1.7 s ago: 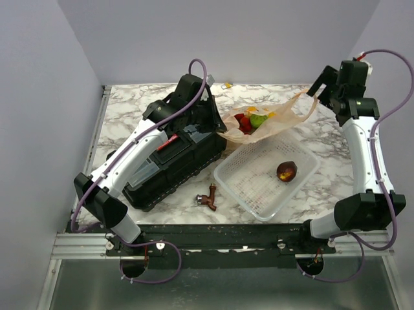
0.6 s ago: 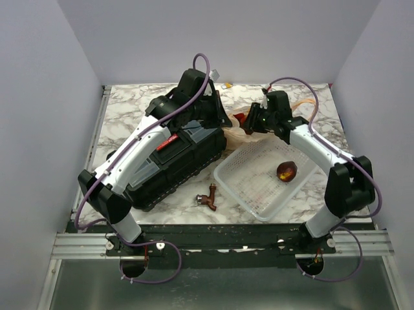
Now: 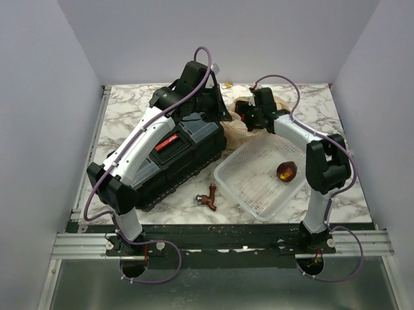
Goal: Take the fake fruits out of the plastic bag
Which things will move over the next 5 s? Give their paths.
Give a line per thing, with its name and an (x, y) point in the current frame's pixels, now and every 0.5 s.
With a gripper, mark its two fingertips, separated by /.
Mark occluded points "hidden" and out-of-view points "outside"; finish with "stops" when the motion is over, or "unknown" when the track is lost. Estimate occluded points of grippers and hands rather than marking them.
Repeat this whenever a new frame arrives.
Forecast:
bunch of small red fruits: (246, 120) (248, 122) (248, 121) (245, 115) (244, 110) (258, 137) (271, 163) (266, 165) (266, 167) stops
robot's left gripper: (232, 118)/(232, 118) (229, 129)/(229, 129) (220, 138)/(220, 138) (216, 138)/(216, 138) (217, 141)/(217, 141) (217, 138)/(217, 138) (218, 139)/(218, 139) (220, 143)/(220, 143) (221, 143)/(221, 143) (222, 146)/(222, 146) (226, 150)/(226, 150)
robot's right gripper: (232, 123)/(248, 125) (234, 125)/(242, 126) (240, 111)/(247, 112) (240, 115)/(247, 116) (242, 114)/(248, 115) (262, 123)/(269, 123) (270, 166)/(278, 168) (262, 165)/(269, 167) (261, 169)/(269, 171) (260, 159)/(278, 164) (258, 127)/(273, 131)

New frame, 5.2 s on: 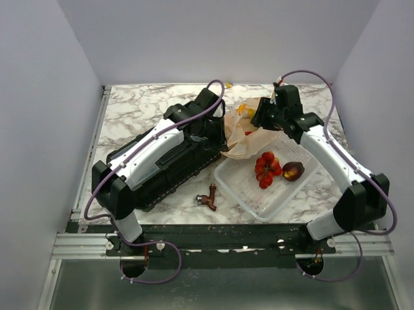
round green fruit: hidden (249, 123) (248, 121) hidden hidden (244, 119) (244, 118) (263, 129) (283, 174) (280, 185) (278, 185)
robot's right gripper: (253, 121)/(262, 123) (250, 119)/(264, 119) (242, 120)/(258, 118) (233, 119)/(248, 118) (232, 119)/(243, 119) (234, 121)/(246, 122) (240, 117)/(253, 119) (261, 129)/(275, 131) (279, 173)/(294, 178) (274, 181)/(289, 186) (270, 180)/(288, 186)

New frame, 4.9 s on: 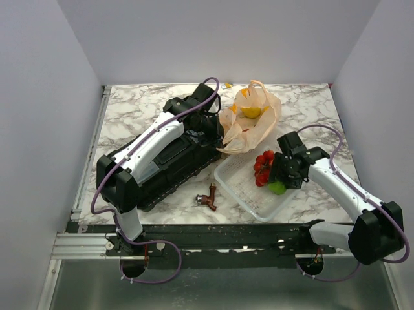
yellow pear: (251, 111) (251, 111) (250, 111) (250, 111) hidden hidden hidden hidden (246, 103) (246, 107) (257, 126)
robot's left gripper: (224, 150)/(224, 150) (225, 149)/(225, 149) (228, 145)/(228, 145) (231, 146)/(231, 146) (233, 145)/(233, 145) (233, 146)/(233, 146) (233, 147)/(233, 147) (233, 148)/(233, 148) (232, 150)/(232, 150) stops
robot's right gripper: (271, 181)/(287, 186) (263, 154)/(283, 160) (251, 118)/(266, 120) (244, 112)/(253, 112) (246, 113)/(258, 110) (244, 111)/(260, 106) (242, 108)/(257, 104) (244, 107)/(256, 104) (244, 101)/(256, 100) (242, 112)/(254, 113) (257, 125)/(269, 125)

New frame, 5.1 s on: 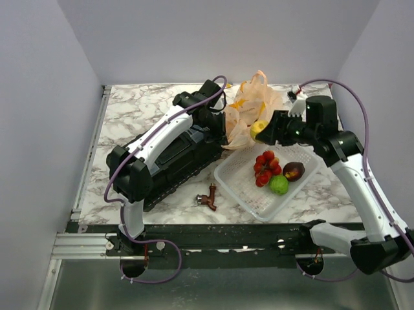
translucent peach plastic bag: (252, 112) (252, 112) (252, 112) (253, 111) (255, 113) (258, 116) (261, 117) (264, 112) (265, 115) (266, 116) (261, 110)
yellow pear: (259, 131) (248, 169) (250, 187) (246, 187) (249, 193) (251, 196) stops
oblong yellow mango: (263, 110) (263, 110) (263, 110) (263, 110) hidden hidden hidden (273, 111) (273, 115) (271, 113) hidden
bright red fruit: hidden (250, 126) (250, 126) hidden (250, 127) (251, 127) (253, 127) hidden (259, 125) hidden hidden
dark brown fruit: hidden hidden hidden hidden hidden hidden (260, 122) (265, 121) (267, 122) (267, 121) (255, 114)
robot's left gripper: (229, 149)/(229, 149) (229, 149)/(229, 149) (229, 147)/(229, 147) (228, 145)/(228, 145) (233, 148)/(233, 148) (242, 152)/(242, 152) (245, 157)/(245, 157) (246, 158)/(246, 158) (246, 154)/(246, 154) (247, 158)/(247, 158) (246, 152)/(246, 152)
robot's right gripper: (258, 137)/(270, 136) (247, 172)/(257, 173) (247, 188)/(258, 191) (246, 180)/(264, 184) (257, 119)/(273, 121) (251, 113)/(257, 113) (262, 115)/(267, 115) (281, 115)/(287, 115) (277, 98)/(283, 99) (279, 114)/(290, 117) (245, 96)/(254, 101)

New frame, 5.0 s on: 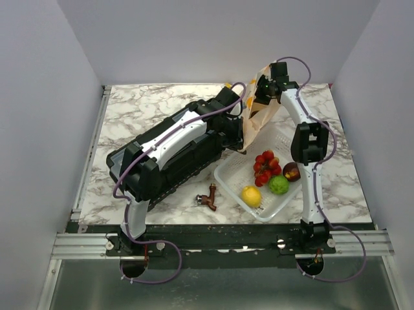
oblong yellow mango: hidden hidden (251, 108) (250, 108) (253, 108) (255, 117) (254, 97) (272, 117) (278, 163) (272, 185) (265, 198)
robot's left gripper: (246, 153)/(246, 153) (245, 157)/(245, 157) (243, 156)/(243, 156) (239, 155)/(239, 155) (238, 155)/(238, 155) (236, 151)/(236, 151) (237, 151)/(237, 151) (236, 152)/(236, 152) (233, 153)/(233, 153) stops
robot's right gripper: (245, 96)/(254, 101) (250, 95)/(263, 100) (242, 103)/(256, 108) (243, 103)/(253, 107) (249, 92)/(259, 96) (247, 115)/(257, 120) (246, 92)/(256, 96) (267, 106)/(279, 109) (272, 160)/(285, 164) (263, 183)/(275, 186) (259, 188)/(277, 193)

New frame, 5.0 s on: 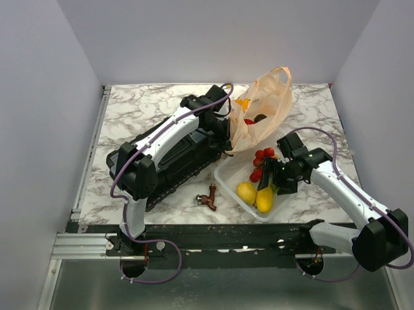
translucent peach plastic bag: (260, 110) (260, 110) (260, 110) (259, 111) (259, 111) (256, 115) (254, 117) (254, 115) (256, 111) (265, 107) (278, 103)
yellow pear: (246, 192) (238, 184) stops
oblong yellow mango: (265, 198) (256, 193) stops
robot's left gripper: (233, 155)/(233, 155) (233, 156)/(233, 156) (233, 155)/(233, 155) (234, 154)/(234, 154) (233, 155)/(233, 155) (231, 163)/(231, 163) (231, 163)/(231, 163) (234, 161)/(234, 161) (237, 155)/(237, 155) (244, 138)/(244, 138) (244, 124)/(244, 124)
robot's right gripper: (259, 188)/(277, 193) (259, 179)/(279, 184) (261, 137)/(279, 140) (252, 109)/(259, 110) (253, 114)/(259, 115) (242, 117)/(252, 119) (237, 123)/(251, 124) (239, 127)/(249, 128) (245, 114)/(247, 114) (260, 97)/(267, 100) (288, 77)/(298, 83)

